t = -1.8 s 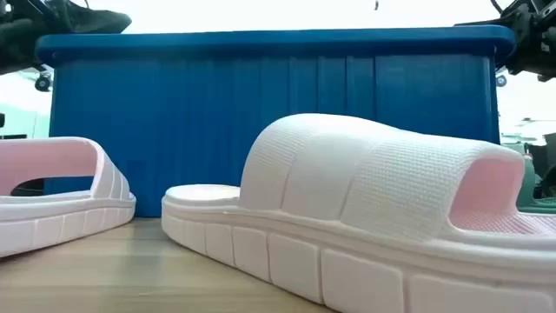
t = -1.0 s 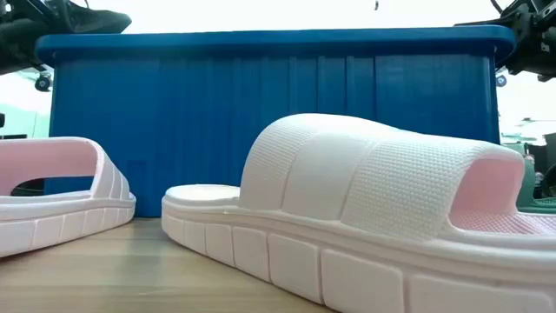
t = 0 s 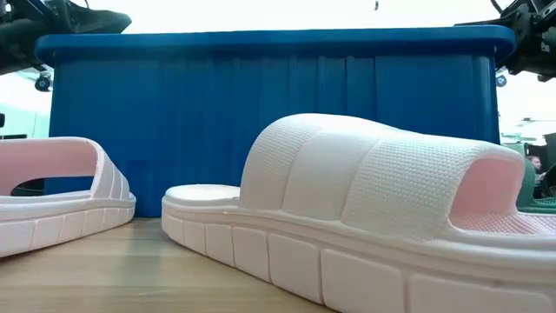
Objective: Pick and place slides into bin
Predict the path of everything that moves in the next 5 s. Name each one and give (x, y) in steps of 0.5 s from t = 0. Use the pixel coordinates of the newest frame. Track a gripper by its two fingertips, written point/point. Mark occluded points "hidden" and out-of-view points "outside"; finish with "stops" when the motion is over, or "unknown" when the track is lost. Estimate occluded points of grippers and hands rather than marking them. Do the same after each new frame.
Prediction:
right gripper: (454, 25)/(457, 28) (454, 25)/(457, 28) (454, 25)/(457, 28) outside outside outside (458, 1)/(461, 5) (462, 8)/(467, 17) (470, 24)/(477, 34) (483, 53)/(493, 59) (497, 81)/(509, 83)

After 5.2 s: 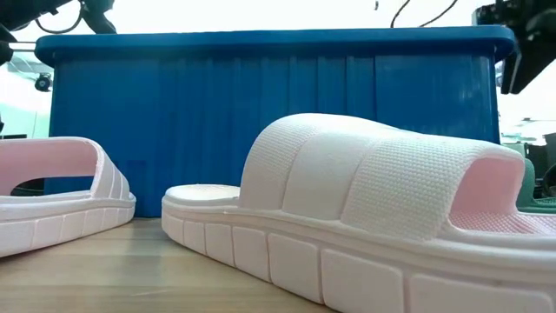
right gripper: (503, 93)/(516, 93) (507, 106)/(517, 108) (505, 103)/(509, 105) (506, 103)/(510, 104) (498, 119)/(506, 121) (490, 135)/(503, 138) (480, 153)/(503, 155) (473, 169)/(495, 171) (478, 173)/(486, 175) (478, 152)/(486, 154) (479, 130)/(486, 133)

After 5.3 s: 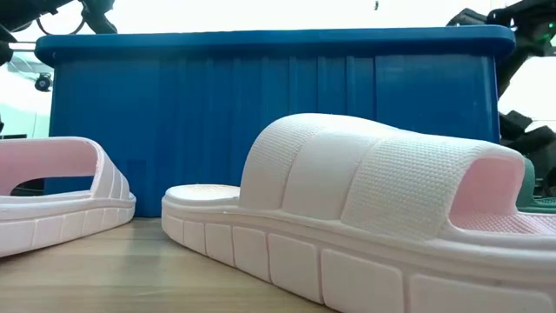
dark green slide: (508, 141) (465, 107) (421, 73) (380, 43) (350, 32) (324, 22) (320, 20) (322, 22) (322, 23) (319, 18) (311, 14)
right gripper: (480, 117)/(486, 120) (443, 84)/(449, 86) (406, 50)/(412, 51) (372, 21)/(379, 22) (345, 10)/(359, 13) (325, 2)/(342, 6) (331, 1)/(339, 3) (332, 1)/(341, 3) (332, 2)/(341, 3) outside outside

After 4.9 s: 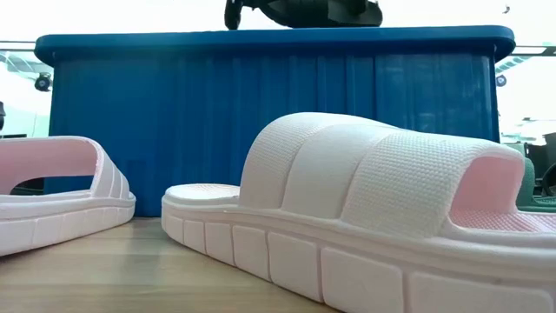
dark green slide: (316, 14) (292, 14) (280, 15) (301, 5) (307, 3) (313, 1) (311, 0) (310, 3) (320, 7) (336, 14) (341, 22)

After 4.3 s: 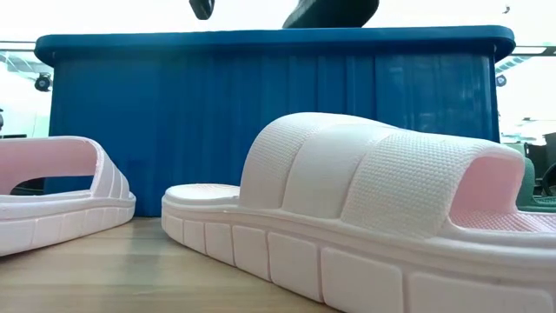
dark green slide: (334, 10) (339, 19) (345, 27) (349, 33) hidden hidden hidden hidden hidden hidden hidden
right gripper: outside outside outside (351, 45)/(359, 48) (358, 87)/(366, 90) (358, 117)/(366, 120) (356, 130)/(365, 132) (355, 143)/(364, 145) (353, 150)/(362, 152) (350, 153)/(360, 155) (347, 156)/(358, 158)

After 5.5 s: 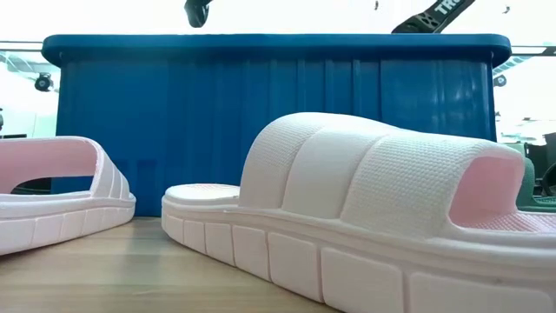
right gripper: (347, 160)/(361, 162) (346, 161)/(367, 163) (345, 161)/(370, 163) (344, 159)/(372, 161) (343, 152)/(371, 154) (343, 138)/(371, 139) (344, 121)/(372, 123) (351, 82)/(376, 86) (365, 46)/(383, 50) (400, 2)/(405, 18) outside

